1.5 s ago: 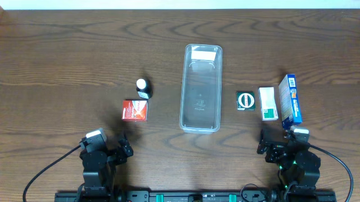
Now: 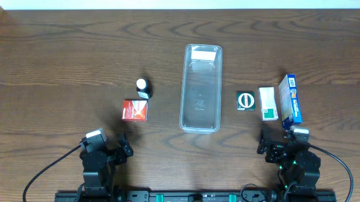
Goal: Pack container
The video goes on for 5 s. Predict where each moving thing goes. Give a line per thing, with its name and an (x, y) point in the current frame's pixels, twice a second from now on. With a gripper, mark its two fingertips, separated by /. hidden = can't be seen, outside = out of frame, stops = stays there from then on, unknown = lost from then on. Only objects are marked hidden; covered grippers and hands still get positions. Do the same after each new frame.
robot's right gripper: (263, 130)/(291, 134) (263, 130)/(291, 134) (263, 130)/(291, 134) (263, 130)/(291, 134) (263, 130)/(291, 134) (263, 130)/(291, 134) (263, 130)/(291, 134) (263, 130)/(291, 134) (263, 130)/(291, 134) (263, 130)/(291, 134) (264, 123)/(293, 127)

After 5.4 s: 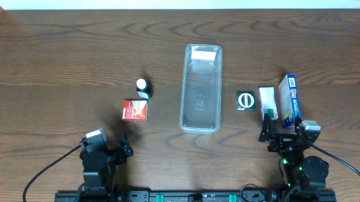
blue KoolFever box: (290, 101) (290, 101) (290, 101) (290, 101) (273, 92) (245, 77) (217, 62) (214, 67) (211, 72) (208, 77) (208, 77)
robot's right gripper: (266, 115)/(294, 117) (263, 113)/(290, 117) (269, 85)/(298, 92) (282, 92)/(303, 97) (289, 96)/(295, 97) (282, 72)/(282, 72) (223, 61)/(223, 61) (208, 67)/(208, 67) (206, 54)/(215, 61) (205, 70)/(205, 70) (212, 72)/(212, 72)

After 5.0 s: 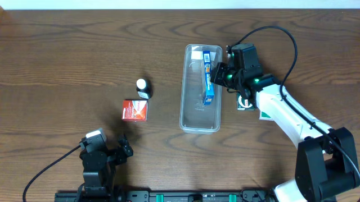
blue KoolFever box: (208, 77) (201, 77) (200, 80) (199, 83) stops
white box with green patch: (268, 104) (268, 104) (268, 104) (268, 104) (268, 104) (268, 104) (267, 104) (268, 104) (268, 104) (269, 104) (240, 87)
robot's right gripper: (212, 72)/(212, 72) (203, 74)/(203, 74) (190, 76)/(190, 76) (192, 81)/(192, 81) (220, 69)/(225, 69) (251, 88)/(276, 96) (266, 99)/(283, 105) (265, 99)/(281, 104) (257, 99)/(274, 104) (261, 102)/(272, 105) (247, 79)/(256, 80)

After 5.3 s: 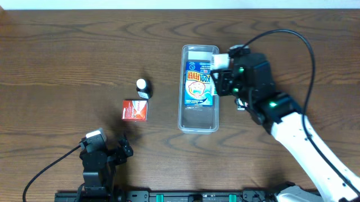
white box with green patch: (219, 75) (204, 72) (206, 75) hidden hidden hidden hidden (213, 76) stops
robot's right gripper: (212, 72)/(220, 72) (198, 70)/(206, 70) (196, 67)/(212, 69) (192, 67)/(192, 67) (198, 75)/(198, 75) (204, 75)/(204, 75) (217, 63)/(229, 64) (241, 86)/(265, 90) (237, 101)/(258, 103) (240, 101)/(255, 103) (220, 68)/(236, 68)

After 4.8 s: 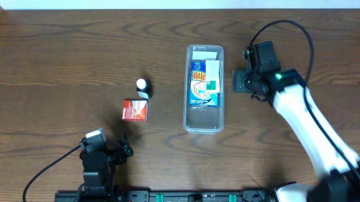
robot's right gripper: (234, 79)/(250, 80) (192, 67)/(207, 68) (192, 68)/(207, 70) (191, 67)/(207, 69) (197, 75)/(197, 75) (201, 72)/(201, 72) (201, 74)/(201, 74) (205, 69)/(205, 69) (212, 68)/(212, 68) (203, 69)/(203, 69) (203, 70)/(203, 70)

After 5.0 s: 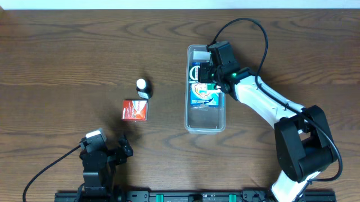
robot's left gripper: (98, 143)/(123, 133) (98, 143)/(123, 133) (98, 143)/(123, 133) (95, 143)/(121, 133) (97, 133)/(124, 125) (89, 109)/(119, 100) (111, 113)/(138, 109) (117, 109)/(144, 107) (122, 88)/(148, 88) (134, 81)/(152, 81) (137, 83)/(150, 83)
robot's right gripper: (203, 70)/(203, 70) (203, 72)/(204, 72) (214, 58)/(228, 58) (281, 63)/(307, 78) (280, 71)/(306, 87) stops

